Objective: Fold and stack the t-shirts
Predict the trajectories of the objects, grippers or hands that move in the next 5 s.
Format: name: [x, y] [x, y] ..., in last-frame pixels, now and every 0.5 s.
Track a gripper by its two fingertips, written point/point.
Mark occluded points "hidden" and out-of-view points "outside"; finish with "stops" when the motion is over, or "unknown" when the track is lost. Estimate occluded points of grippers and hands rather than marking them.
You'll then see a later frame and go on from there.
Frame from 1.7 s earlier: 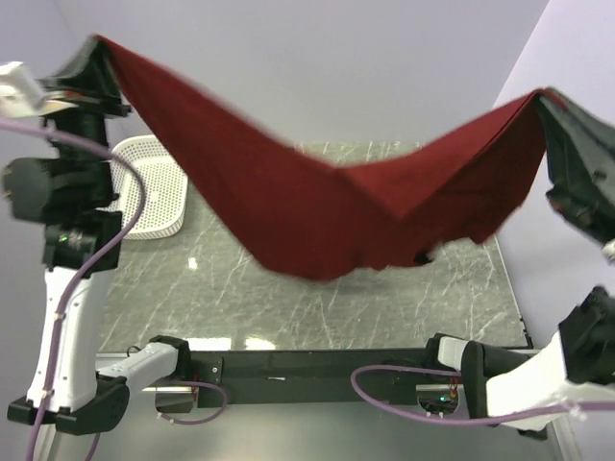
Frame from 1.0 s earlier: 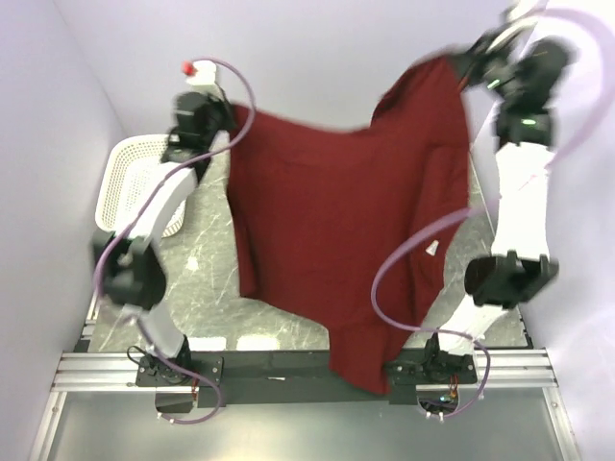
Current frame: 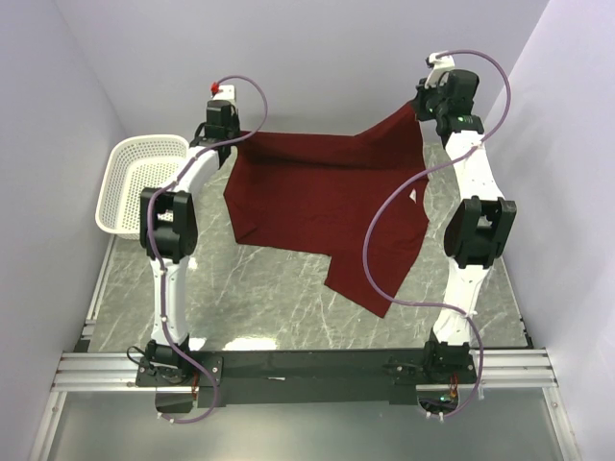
dark red t-shirt: [336, 200] [336, 199] [335, 199] [329, 217] [321, 247] [319, 249] [318, 247] [317, 244] stops
robot's left gripper: [234, 132]/[234, 132] [219, 148]/[219, 148] [68, 78]/[68, 78] [161, 100]/[161, 100] [239, 156]/[239, 156] [247, 144]/[247, 144] [246, 145]/[246, 145] [243, 137]/[243, 137] [243, 127]/[243, 127] [242, 133]/[242, 133] [235, 138]/[235, 138]
robot's right gripper: [412, 102]/[412, 102] [413, 126]/[413, 126] [560, 45]/[560, 45] [488, 61]/[488, 61] [423, 163]/[423, 163] [414, 140]/[414, 140] [414, 144]/[414, 144] [409, 151]/[409, 151] [399, 150]/[399, 150] [399, 151]/[399, 151] [408, 144]/[408, 144]

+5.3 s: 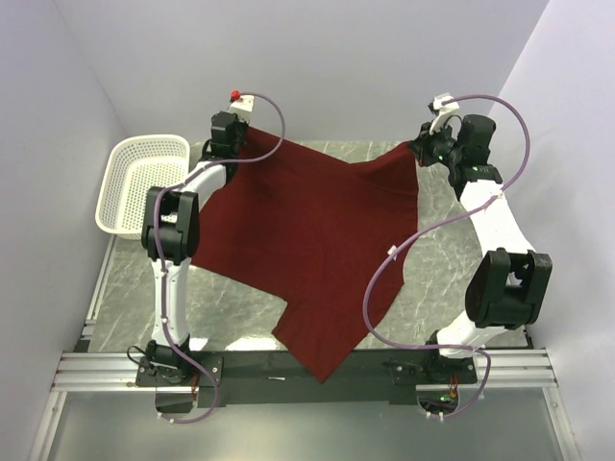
dark red t-shirt: [314, 239] [315, 241] [314, 243] [310, 247] [309, 251] [309, 251] stops
robot's left gripper: [235, 122]/[235, 122] [239, 134]/[239, 134] [239, 131]/[239, 131] [238, 134]/[238, 134] [235, 145]/[235, 145] [233, 146]/[233, 146] [229, 141]/[229, 141] [228, 148]/[228, 148] [226, 151]/[226, 151] stops
robot's right gripper: [409, 143]/[409, 143] [404, 145]/[404, 145] [390, 158]/[390, 158] [379, 165]/[379, 165] [378, 179]/[378, 179] [379, 182]/[379, 182] [380, 184]/[380, 184] [382, 187]/[382, 187] stops

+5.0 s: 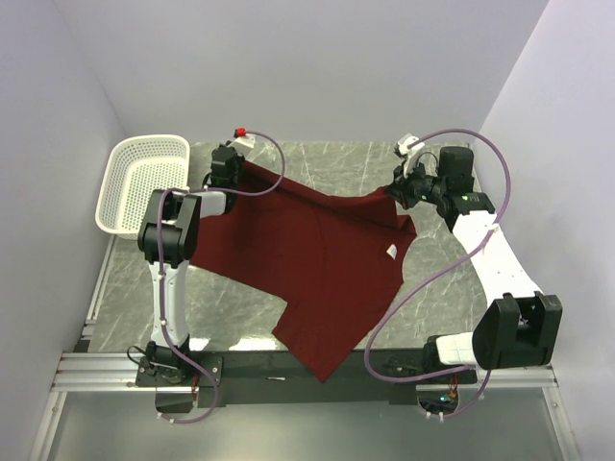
robot's left gripper: [224, 152]/[224, 152] [224, 155]/[224, 155] [223, 161]/[223, 161] [221, 163]/[223, 164] [208, 171]/[219, 174] [197, 156]/[216, 158] [196, 159]/[216, 161] [198, 165]/[218, 167] [196, 165]/[217, 167] [178, 170]/[213, 170] [172, 209]/[209, 209]
robot's right gripper: [385, 189]/[385, 189] [384, 193]/[384, 193] [384, 198]/[384, 198] [384, 201]/[384, 201] [384, 203]/[384, 203] [383, 226]/[383, 226] [380, 239]/[380, 239] [368, 258]/[368, 257] [362, 294]/[361, 279] [345, 239]/[353, 232] [347, 238]/[356, 232]

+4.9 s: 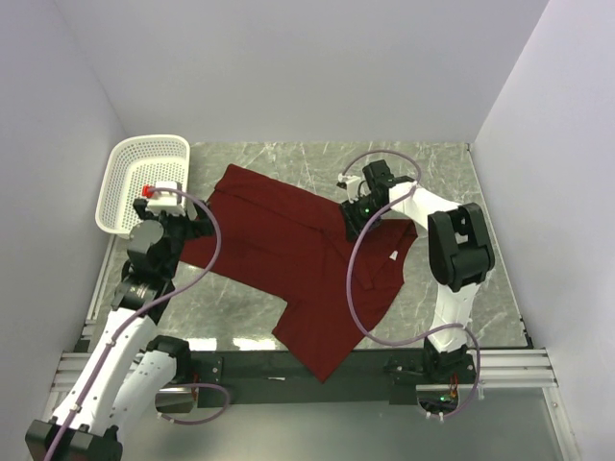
robot's right gripper: [347, 239]/[356, 233] [349, 236]/[353, 234] [337, 242]/[337, 242] [315, 250]/[318, 246] [326, 265]/[331, 256] [350, 286]/[356, 273] [347, 297]/[352, 284] [352, 295]/[356, 284] [353, 296]/[356, 288] [355, 297]/[357, 289] [356, 298]/[357, 294]

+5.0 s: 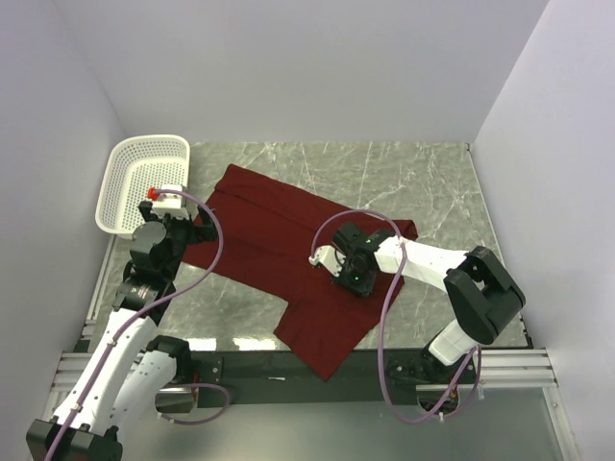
robot's left gripper: [177, 208]/[213, 210] [177, 208]/[213, 210] [177, 208]/[213, 210] [177, 209]/[213, 210] [211, 201]/[241, 202] [226, 200]/[252, 198] stops
robot's right gripper: [356, 297]/[357, 294] [357, 295]/[357, 295] [352, 295]/[353, 294] [358, 286]/[363, 277] [409, 224]/[422, 224] [404, 225]/[413, 228] [402, 228]/[404, 229] [400, 236]/[400, 236] [401, 242]/[401, 242] [397, 244]/[397, 244] [403, 253]/[407, 255]

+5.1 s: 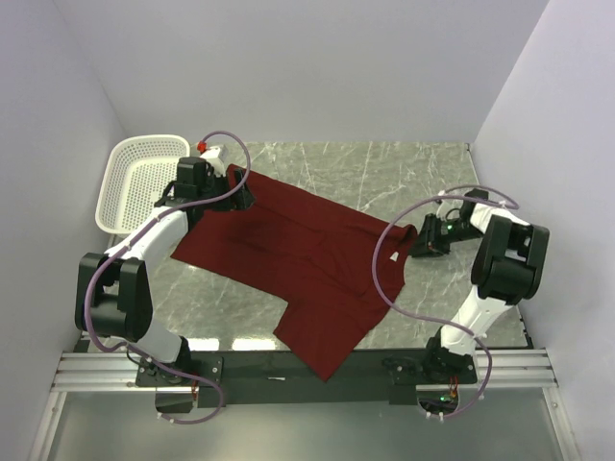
robot's left gripper: [229, 200]/[254, 199] [229, 200]/[254, 199] [229, 201]/[255, 200] [230, 201]/[255, 200] [229, 202]/[255, 201] [206, 191]/[235, 191] [198, 205]/[229, 204] stops
robot's right gripper: [407, 252]/[411, 254] [412, 209]/[414, 210] [406, 229]/[408, 230] [413, 232]/[415, 233] [407, 210]/[417, 208] [362, 288]/[365, 278] [359, 299]/[361, 287] [358, 298]/[359, 286] [361, 303]/[363, 292] [362, 297]/[362, 297] [356, 289]/[356, 289]

